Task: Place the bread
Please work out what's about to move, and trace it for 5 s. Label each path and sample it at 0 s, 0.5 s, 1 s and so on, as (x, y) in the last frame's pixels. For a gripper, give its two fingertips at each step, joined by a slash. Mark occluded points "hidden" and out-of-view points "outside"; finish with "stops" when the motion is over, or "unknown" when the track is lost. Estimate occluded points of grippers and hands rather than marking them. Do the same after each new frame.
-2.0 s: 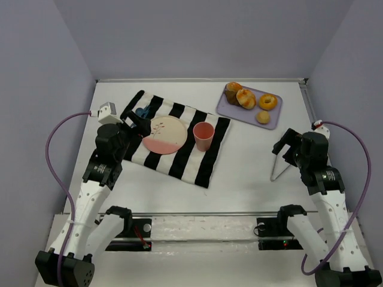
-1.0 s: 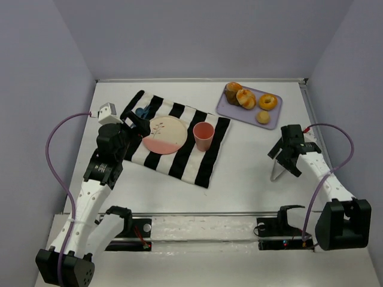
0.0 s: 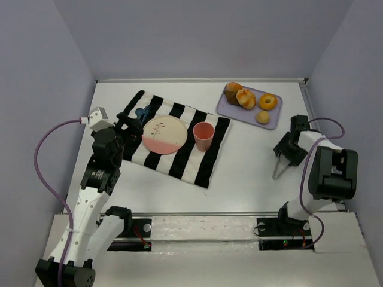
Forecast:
metal tongs: (287, 155) (294, 146) (282, 135) (276, 126) (271, 122) (271, 119) (206, 121) (167, 138) (161, 143) (161, 133) (207, 107)
small round bun: (263, 117) (263, 117) (263, 117) (263, 117) (263, 117) (262, 110) (180, 109) (150, 126) (149, 131) stops
robot's left gripper: (121, 129)/(138, 119) (120, 131)/(137, 121) (121, 132)/(138, 122) (121, 132)/(138, 122) (120, 132)/(137, 122) (120, 133)/(136, 123) (119, 138)/(134, 125) (116, 142)/(131, 128) stops
robot's right gripper: (278, 155)/(290, 164) (286, 149)/(290, 152) (276, 137)/(284, 141) (272, 128)/(283, 131) (266, 126)/(278, 128) (268, 126)/(271, 127) (217, 116)/(220, 114) (159, 141)/(162, 139) (161, 148)/(171, 141) (158, 139)/(171, 131) (205, 109)/(220, 106)

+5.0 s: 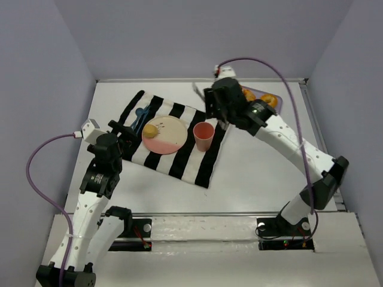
metal tongs: (211, 105) (278, 108) (274, 107) (273, 107) (262, 104) (218, 104) (181, 139) (185, 141) (192, 109) (242, 96) (265, 119)
orange bagel: (267, 102) (267, 102) (268, 101) (268, 101) (252, 93) (195, 85) (162, 133) (167, 138) stops
robot's right gripper: (205, 108)/(220, 106) (273, 111)/(284, 115) (268, 111)/(276, 115) (268, 112)/(273, 115) (275, 106)/(279, 109) (201, 112)/(205, 110) (181, 143)/(185, 140) (183, 147)/(192, 141) (189, 113)/(199, 108) (239, 96)/(250, 92) (260, 125)/(270, 127)

